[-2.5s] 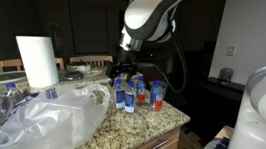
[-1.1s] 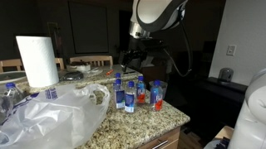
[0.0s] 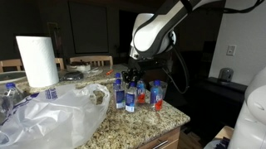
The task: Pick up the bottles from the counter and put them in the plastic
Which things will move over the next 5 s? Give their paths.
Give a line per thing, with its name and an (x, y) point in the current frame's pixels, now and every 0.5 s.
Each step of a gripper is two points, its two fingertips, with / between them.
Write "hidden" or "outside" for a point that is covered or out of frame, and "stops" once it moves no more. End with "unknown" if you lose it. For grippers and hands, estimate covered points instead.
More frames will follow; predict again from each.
Fiji water bottle with blue cap: (130, 97) (130, 95) (138, 79) (121, 50) (94, 56) (91, 78) (82, 92) (72, 99) (61, 97) (49, 91) (39, 110)
white plastic bag: (52, 117) (52, 117) (52, 117) (52, 117) (52, 117) (52, 117) (51, 117) (49, 118) (47, 117) (45, 114) (43, 112)
gripper: (134, 86)/(128, 88) (133, 83)/(128, 84) (140, 67)/(134, 68) (125, 36)/(120, 35) (100, 46)/(94, 44) (98, 68)/(92, 67) (92, 86)/(86, 85) (82, 91)/(75, 90) (74, 95)/(68, 92) (60, 84)/(54, 80) (56, 91)/(40, 82)

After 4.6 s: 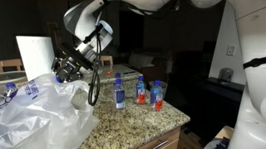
Fiji water bottle with blue cap: (46, 89) (37, 115) (41, 120) stops
Fiji water bottle with blue cap: (119, 95) (119, 95) (119, 95) (119, 95) (119, 95) (119, 95) (119, 95) (118, 95) (115, 105) (110, 121) (112, 121)
gripper: (59, 85)/(52, 80) (57, 91)/(40, 81) (80, 74)/(63, 66) (108, 67)/(92, 65) (130, 67)/(116, 70) (127, 75)/(112, 77) (126, 77)/(112, 78) (121, 81)/(113, 82) (115, 83)/(111, 83) (113, 74)/(113, 74) (116, 69)/(112, 69)

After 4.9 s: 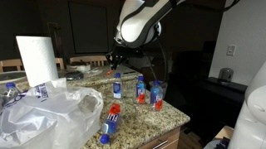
Fiji water bottle with blue cap: (111, 122) (112, 120) (113, 120) (112, 120) (112, 120) (112, 120) (112, 120) (116, 119) (119, 117) (123, 115) (113, 115)
gripper: (114, 69)/(112, 69) (122, 73)/(112, 73) (130, 75)/(113, 75) (127, 92)/(108, 93) (133, 126)/(110, 123) (115, 132)/(96, 119) (110, 143)/(93, 128) (117, 137)/(102, 125) (123, 127)/(108, 117) (130, 118)/(115, 111) (122, 110)/(107, 105)

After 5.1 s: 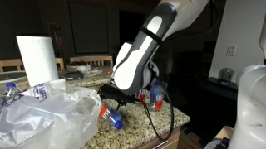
Fiji water bottle with blue cap: (43, 119) (46, 118) (51, 116) (54, 115) stops
Fiji water bottle with blue cap: (110, 116) (105, 119) (106, 119) (106, 119) (107, 119) (109, 120) stops
gripper: (117, 109)/(101, 105) (120, 105)/(104, 103) (110, 124)/(88, 121) (111, 142)/(87, 136) (113, 129)/(93, 121) (120, 125)/(102, 115) (116, 124)/(98, 112) (118, 130)/(99, 118) (114, 136)/(96, 126) (110, 139)/(96, 133) (105, 138)/(100, 136)

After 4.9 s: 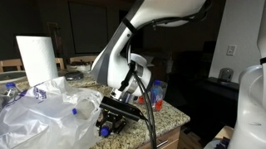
Fiji water bottle with blue cap: (110, 120) (113, 117) (115, 109) (115, 105) (115, 104) (114, 102) (114, 101) (113, 100) stops
gripper: (105, 138)/(99, 136) (109, 136)/(107, 135) (117, 120)/(116, 120) (117, 109)/(115, 109) (118, 103)/(117, 104) (116, 96)/(115, 96) (115, 92)/(113, 92) (118, 90)/(114, 90) (117, 89)/(116, 89) (119, 85)/(112, 84) (125, 76)/(111, 75)

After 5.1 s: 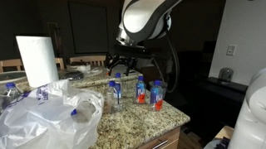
Fiji water bottle with blue cap: (113, 98) (113, 98) (113, 98) (113, 98) (113, 97) (109, 85) (95, 85) (73, 96) (57, 105) (48, 114) (39, 123)
gripper: (126, 75)/(110, 75) (123, 78)/(106, 78) (121, 84)/(106, 83) (116, 86)/(109, 85) (116, 85)/(111, 85) (118, 72)/(112, 71) (107, 69)/(101, 67) (87, 83)/(81, 80) (67, 100)/(60, 95) (70, 97)/(56, 87) (100, 85)/(84, 79)

